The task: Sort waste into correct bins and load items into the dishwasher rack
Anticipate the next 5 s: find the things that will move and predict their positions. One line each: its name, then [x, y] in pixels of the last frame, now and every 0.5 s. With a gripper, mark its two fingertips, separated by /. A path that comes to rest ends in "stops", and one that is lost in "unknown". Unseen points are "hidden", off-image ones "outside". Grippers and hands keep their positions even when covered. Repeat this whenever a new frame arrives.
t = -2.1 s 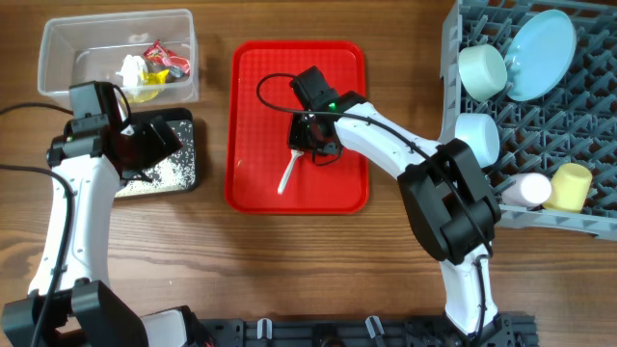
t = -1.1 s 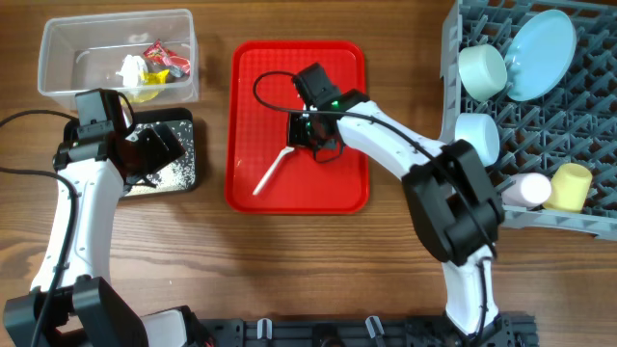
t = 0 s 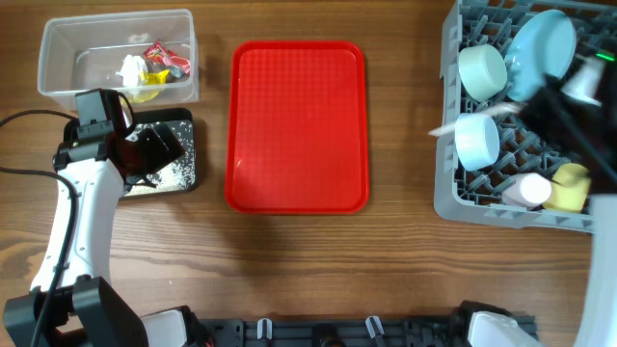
white plastic fork: [477, 118] [589, 169] [599, 181] [610, 194] [611, 208] [609, 211] [602, 206] [601, 205] hidden hidden hidden
robot's right gripper: [531, 104]/[532, 104] outside outside outside outside outside outside [584, 76]/outside [507, 114]/[569, 128] [531, 112]/[569, 156] [506, 134]/[542, 169]

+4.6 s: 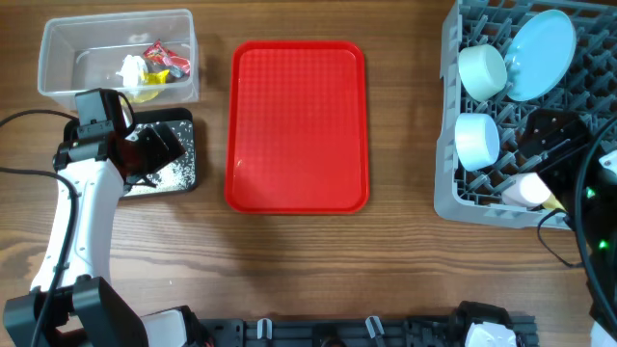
robot's left gripper: [137, 173]/[177, 146] [137, 173]/[177, 146] [137, 173]/[177, 147] [137, 173]/[177, 147] [137, 173]/[177, 147] [137, 173]/[177, 147] [132, 140]/[175, 117] [152, 158]/[202, 152] [163, 193]/[211, 189] [157, 188]/[206, 185] [149, 178]/[201, 177]
robot's right gripper: [533, 113]/[568, 158] [503, 132]/[539, 164] [447, 168]/[479, 180] [437, 175]/[474, 180] stops

